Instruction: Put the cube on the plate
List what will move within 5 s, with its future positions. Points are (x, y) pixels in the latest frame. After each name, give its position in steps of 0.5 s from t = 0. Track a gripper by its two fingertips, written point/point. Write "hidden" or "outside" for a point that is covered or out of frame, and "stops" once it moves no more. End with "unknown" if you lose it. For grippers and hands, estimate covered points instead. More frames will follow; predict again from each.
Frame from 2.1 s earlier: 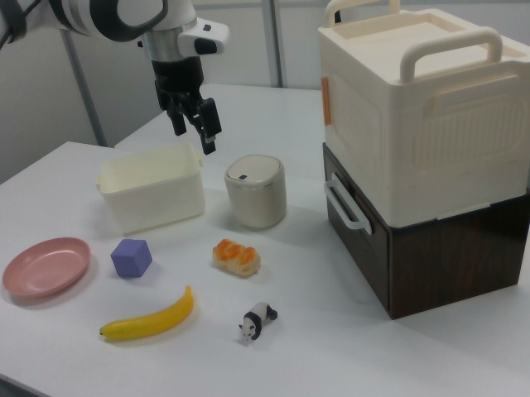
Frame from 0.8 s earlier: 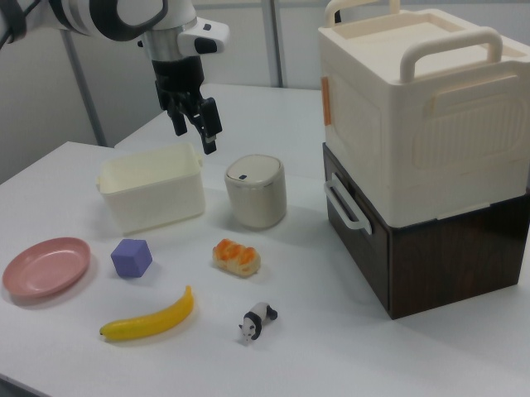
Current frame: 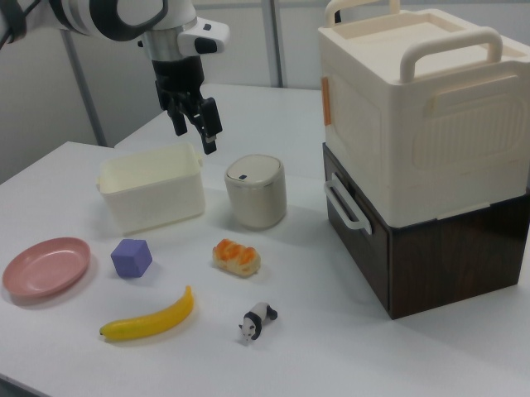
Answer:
gripper: (210, 152)/(184, 135) (211, 152)/(184, 135) (213, 152)/(186, 135) (221, 149)/(184, 139) (221, 152)/(183, 142) (217, 154)/(178, 145) (189, 175)/(150, 174) (159, 201)/(121, 204) (142, 222)/(105, 228) (155, 231)/(123, 239) (148, 244)/(116, 254)

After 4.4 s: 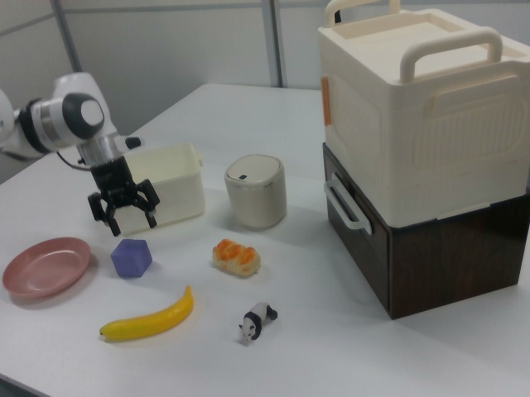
purple cube: (132, 258) (132, 258) (133, 259) (133, 259) (134, 259) (136, 259) (129, 256) (104, 248) (82, 255) (61, 262) (46, 267)
gripper: (153, 228)/(120, 236) (150, 243)/(119, 253) (144, 225)/(113, 236) (140, 229)/(108, 240) (146, 248)/(114, 258) (150, 255)/(120, 263) (145, 259)/(126, 264) (104, 244)/(85, 250) (59, 237)/(41, 245) (53, 249)/(25, 260) (61, 239)/(29, 251)

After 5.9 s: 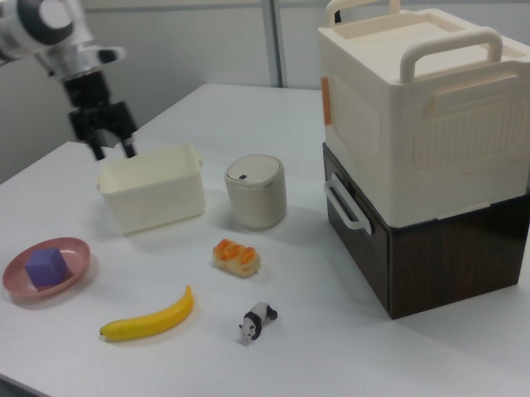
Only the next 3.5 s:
gripper: (131, 158)/(103, 160) (195, 147)/(166, 142) (212, 150)/(181, 141) (215, 145)/(183, 135) (218, 141)/(186, 131) (219, 142)/(187, 130) (219, 143)/(187, 130) (216, 144)/(181, 131)

